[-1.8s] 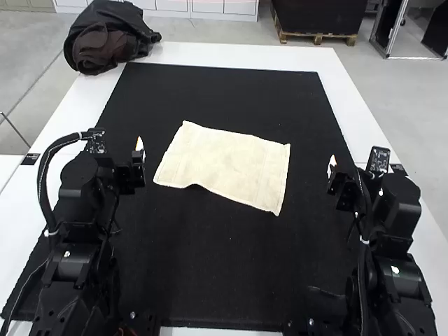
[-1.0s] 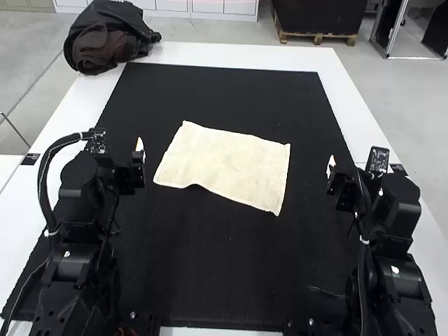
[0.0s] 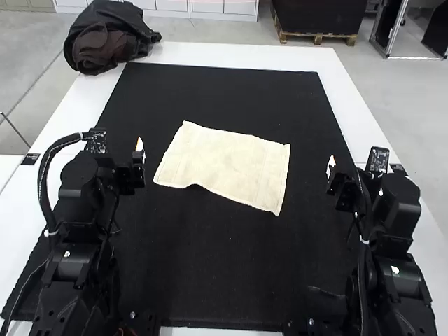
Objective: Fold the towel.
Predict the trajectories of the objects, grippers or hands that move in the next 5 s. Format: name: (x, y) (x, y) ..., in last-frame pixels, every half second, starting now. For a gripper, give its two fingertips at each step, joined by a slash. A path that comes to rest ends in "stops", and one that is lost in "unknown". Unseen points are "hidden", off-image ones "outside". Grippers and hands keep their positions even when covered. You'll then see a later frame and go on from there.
robot's left gripper: (104, 144)/(140, 141) (104, 144)/(140, 141) (104, 144)/(140, 141) (104, 144)/(140, 141) (104, 144)/(140, 141) (102, 139)/(139, 138) (88, 99)/(127, 103) (99, 51)/(140, 61) (140, 103)/(168, 108) (152, 119)/(177, 122) (160, 126)/(182, 129)
robot's right gripper: (334, 157)/(369, 160) (334, 157)/(369, 160) (334, 157)/(369, 160) (334, 157)/(369, 160) (334, 157)/(369, 160) (334, 157)/(369, 158) (345, 117)/(387, 110) (337, 72)/(372, 70) (296, 129)/(320, 133) (286, 136)/(310, 137) (275, 141)/(298, 141)

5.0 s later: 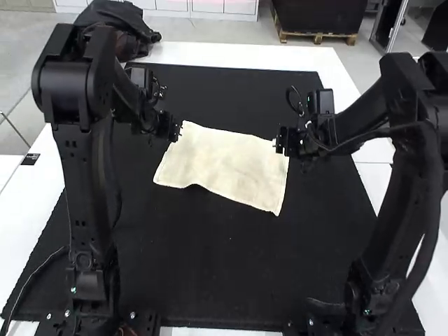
robot's left gripper: (160, 126)/(182, 129) (165, 126)/(186, 129) (168, 127)/(188, 132) (169, 126)/(189, 131) (170, 123)/(189, 127) (169, 124)/(189, 129) (175, 129)/(182, 131) (180, 130)/(180, 130) (180, 121)/(180, 121) (178, 122)/(178, 122) (174, 115)/(174, 115)
robot's right gripper: (275, 141)/(298, 141) (272, 142)/(294, 142) (271, 145)/(292, 146) (270, 152)/(291, 153) (272, 149)/(293, 151) (272, 150)/(293, 150) (278, 151)/(285, 151) (281, 151)/(281, 151) (284, 142)/(284, 142) (287, 139)/(287, 139) (287, 136)/(287, 136)

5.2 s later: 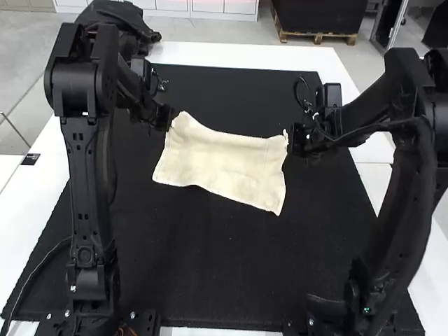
cream towel: (222, 164) (221, 162) (221, 165) (220, 170) (218, 178) (218, 180) (217, 182) stops
robot's left gripper: (174, 122)/(174, 122) (168, 120)/(168, 120) (166, 123)/(166, 123) (163, 131)/(163, 131) (162, 147)/(162, 147) (160, 151)/(160, 151) (159, 162)/(159, 162) (136, 162)/(159, 164) (132, 160)/(156, 161) (134, 155)/(158, 153) (140, 160)/(162, 154)
robot's right gripper: (287, 139)/(287, 139) (287, 136)/(287, 136) (287, 144)/(287, 144) (288, 153)/(288, 153) (289, 174)/(289, 174) (288, 185)/(288, 185) (286, 194)/(286, 194) (279, 193)/(300, 196) (276, 193)/(297, 195) (273, 194)/(294, 196) (271, 192)/(292, 194)

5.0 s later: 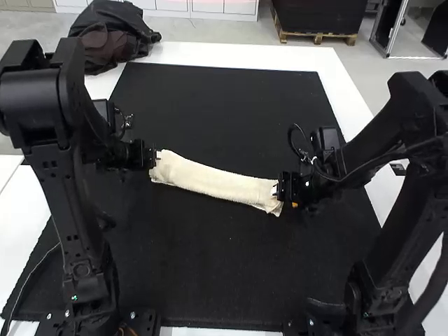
cream towel: (215, 183) (214, 184) (214, 184) (213, 184) (217, 179) (214, 175) (208, 172) (199, 172) (192, 171) (186, 170) (184, 169)
robot's left gripper: (140, 160)/(162, 154) (135, 149)/(157, 141) (135, 147)/(157, 138) (135, 147)/(156, 136) (135, 147)/(156, 136) (135, 145)/(156, 135) (133, 134)/(155, 124) (131, 131)/(154, 123) (131, 136)/(154, 128) (111, 131)/(136, 123) (98, 134)/(124, 126)
robot's right gripper: (271, 192)/(292, 194) (270, 190)/(290, 193) (261, 185)/(281, 187) (265, 187)/(276, 188) (274, 184)/(275, 184) (273, 153)/(273, 153) (242, 145)/(242, 145) (216, 145)/(216, 145) (189, 145)/(189, 145) (174, 145)/(174, 145) (160, 146)/(167, 146)

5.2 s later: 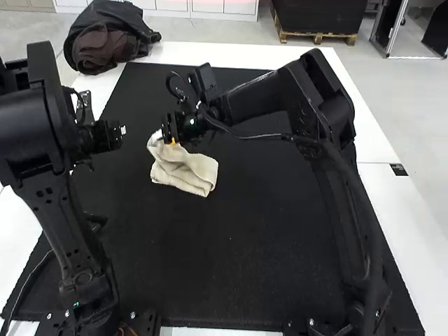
robot's left gripper: (98, 134)/(124, 126) (98, 135)/(124, 127) (99, 133)/(125, 125) (97, 124)/(124, 117) (97, 124)/(123, 116) (97, 114)/(124, 107) (107, 94)/(133, 86) (133, 54)/(161, 47) (117, 18)/(151, 13) (86, 5)/(130, 7) (72, 28)/(122, 36)
robot's right gripper: (152, 137)/(168, 136) (152, 127)/(168, 126) (171, 127)/(171, 127) (167, 139)/(167, 139) (163, 147)/(164, 147) (165, 161)/(165, 161) (164, 92)/(164, 92) (209, 4)/(209, 4) outside outside (386, 34)/(439, 30)

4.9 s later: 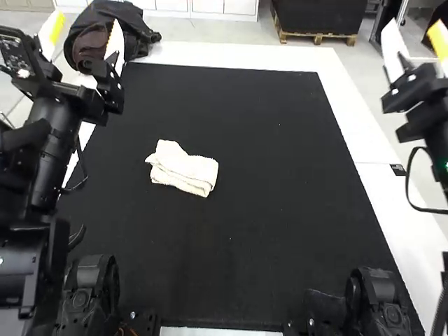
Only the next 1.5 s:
robot's left gripper: (66, 20)/(117, 25) (89, 65)/(135, 77) (100, 128)/(139, 135) (104, 145)/(139, 140)
robot's right gripper: (392, 22)/(443, 17) (372, 90)/(420, 96) (362, 146)/(402, 160) (351, 153)/(387, 166)

